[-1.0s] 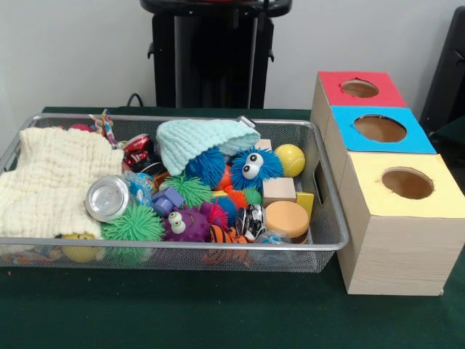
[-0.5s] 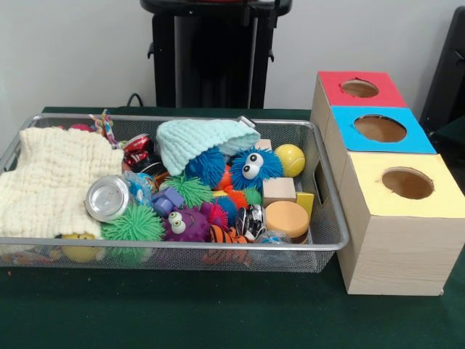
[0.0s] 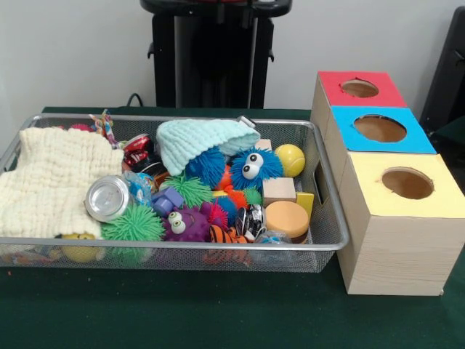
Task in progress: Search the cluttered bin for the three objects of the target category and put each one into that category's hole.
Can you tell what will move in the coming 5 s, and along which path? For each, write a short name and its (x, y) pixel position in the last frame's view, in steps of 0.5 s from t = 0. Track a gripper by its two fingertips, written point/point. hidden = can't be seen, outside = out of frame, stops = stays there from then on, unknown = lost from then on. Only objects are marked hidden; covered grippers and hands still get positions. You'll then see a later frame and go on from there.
gripper: (232, 25)/(212, 22) (208, 26)/(189, 22) (193, 27)/(174, 22) (174, 34)/(153, 29) (147, 59)/(126, 53) (137, 71)/(115, 65) (139, 57)/(118, 51) (148, 34)/(127, 28) (165, 38)/(143, 33) (182, 72)/(161, 68) (195, 106)/(175, 102)

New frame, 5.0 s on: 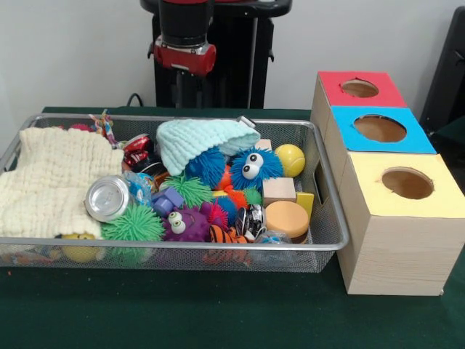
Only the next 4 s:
gripper: (195, 106)/(175, 102) (201, 116)/(181, 112) (191, 125)/(171, 120) (186, 119)/(166, 114) (178, 115)/(158, 109) (170, 116)/(150, 111) (157, 116)/(136, 110) (143, 85)/(120, 78) (141, 79)/(117, 72)

